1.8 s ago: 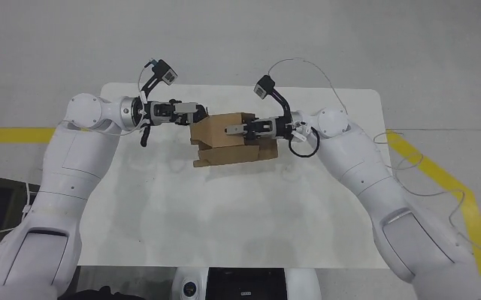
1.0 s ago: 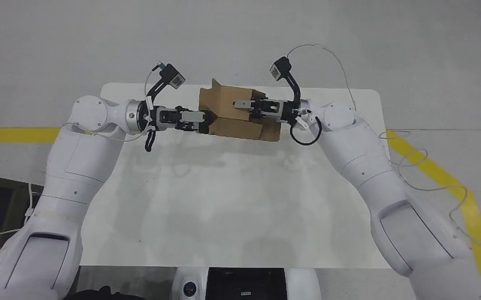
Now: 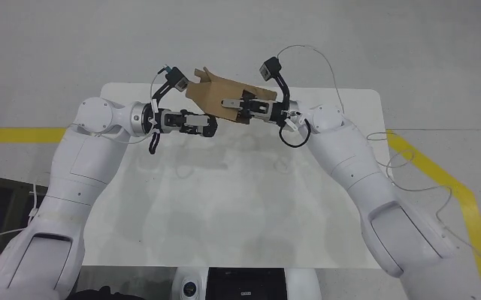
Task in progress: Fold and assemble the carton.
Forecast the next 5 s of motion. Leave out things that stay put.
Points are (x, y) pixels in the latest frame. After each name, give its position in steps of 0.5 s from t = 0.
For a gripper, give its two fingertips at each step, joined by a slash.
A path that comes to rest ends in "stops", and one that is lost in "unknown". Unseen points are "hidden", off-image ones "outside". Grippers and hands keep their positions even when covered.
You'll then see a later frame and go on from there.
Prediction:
brown cardboard carton: (226, 99) (228, 100) (246, 106) (248, 114) (240, 120) (233, 123) (231, 121) (232, 120) (242, 108) (244, 101) (237, 106)
robot's left gripper: (216, 126)/(206, 120) (212, 124)/(202, 117) (190, 119)/(193, 115) (195, 124)/(204, 119) (202, 126)/(210, 122) (204, 125)/(211, 121) (203, 125)/(209, 121) (205, 126)/(211, 123) (198, 124)/(205, 120) (207, 128)/(214, 128) (197, 115)/(204, 109)
robot's right gripper: (222, 103)/(222, 103) (226, 101)/(226, 102) (246, 101)/(246, 101) (248, 112)/(248, 112) (239, 116)/(239, 116) (228, 125)/(228, 125) (228, 121)/(228, 122) (229, 121)/(228, 121) (241, 105)/(241, 105) (243, 95)/(243, 95) (235, 105)/(235, 106)

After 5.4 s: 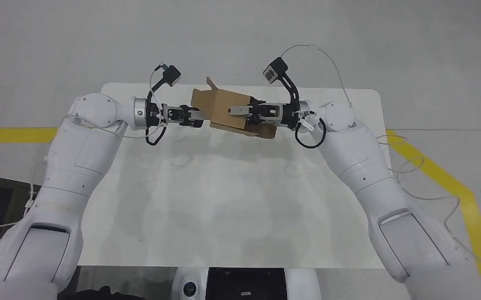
brown cardboard carton: (231, 112) (229, 113) (230, 111) (230, 119) (228, 131) (232, 118) (229, 119) (227, 121) (227, 121) (235, 115) (242, 111)
robot's left gripper: (202, 118)/(210, 115) (205, 119)/(212, 118) (206, 122)/(213, 123) (188, 106)/(195, 101) (190, 109)/(199, 103) (194, 112)/(202, 110) (200, 116)/(209, 117) (200, 116)/(209, 116) (200, 115)/(209, 116) (196, 113)/(204, 113) (191, 109)/(198, 108)
robot's right gripper: (229, 111)/(229, 111) (227, 112)/(226, 112) (227, 111)/(227, 111) (233, 117)/(233, 117) (224, 131)/(224, 131) (230, 116)/(230, 116) (227, 117)/(226, 117) (225, 119)/(225, 119) (224, 120)/(224, 120) (232, 113)/(232, 113) (238, 113)/(238, 113)

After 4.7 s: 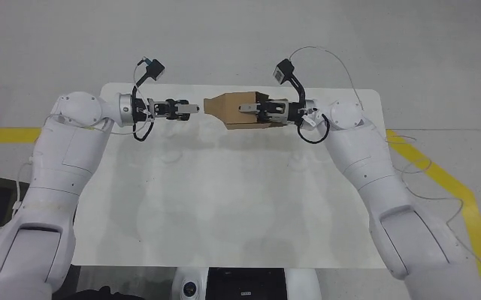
brown cardboard carton: (243, 110) (240, 112) (238, 113) (236, 114) (235, 114) (234, 114) (234, 112) (235, 112) (238, 112) (244, 133) (242, 145)
robot's left gripper: (189, 111)/(196, 108) (193, 111)/(205, 113) (187, 112)/(204, 112) (191, 115)/(205, 113) (195, 114)/(208, 113) (200, 115)/(210, 114) (204, 114)/(214, 114) (206, 114)/(216, 114) (203, 112)/(213, 112) (185, 102)/(200, 112) (182, 105)/(200, 129)
robot's right gripper: (239, 108)/(239, 108) (235, 115)/(235, 115) (234, 112)/(234, 112) (230, 113)/(231, 113) (227, 113)/(227, 113) (226, 112)/(226, 112) (226, 110)/(226, 110) (227, 110)/(227, 110) (230, 110)/(230, 110) (234, 129)/(234, 129) (231, 142)/(231, 143)

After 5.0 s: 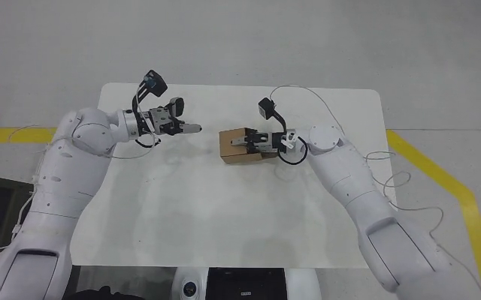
robot's left gripper: (182, 105)/(200, 129) (185, 109)/(201, 145) (201, 115)/(213, 160) (215, 124)/(221, 169) (224, 120)/(229, 164) (223, 116)/(233, 156) (226, 117)/(235, 157) (227, 122)/(234, 163) (228, 125)/(235, 166) stops
robot's right gripper: (231, 142)/(231, 143) (237, 134)/(243, 148) (253, 133)/(253, 148) (262, 136)/(254, 151) (261, 144)/(256, 160) (261, 158)/(255, 175) (253, 152)/(251, 171) (253, 144)/(251, 163) (246, 145)/(245, 162) (243, 145)/(242, 161) (243, 145)/(241, 160)

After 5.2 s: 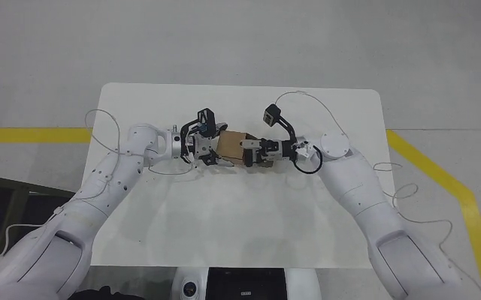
robot's right gripper: (243, 143)/(242, 158) (259, 135)/(260, 149) (261, 128)/(261, 138) (253, 126)/(255, 137) (246, 137)/(247, 150) (243, 135)/(242, 151) (237, 133)/(236, 150) (240, 129)/(239, 147) (261, 125)/(259, 142) (270, 136)/(269, 151) (268, 148)/(267, 164)

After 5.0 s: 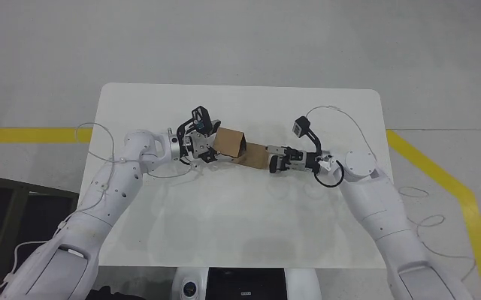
brown cardboard carton: (236, 148) (235, 148) (233, 146) (228, 145) stops
robot's right gripper: (268, 148)/(267, 164) (264, 146)/(262, 161) (264, 136)/(253, 151) (249, 135)/(242, 151) (241, 140)/(240, 150) (239, 146)/(240, 151) (241, 148)/(243, 151) (242, 148)/(243, 150) (237, 148)/(239, 150) (241, 142)/(242, 146) (246, 146)/(246, 146)

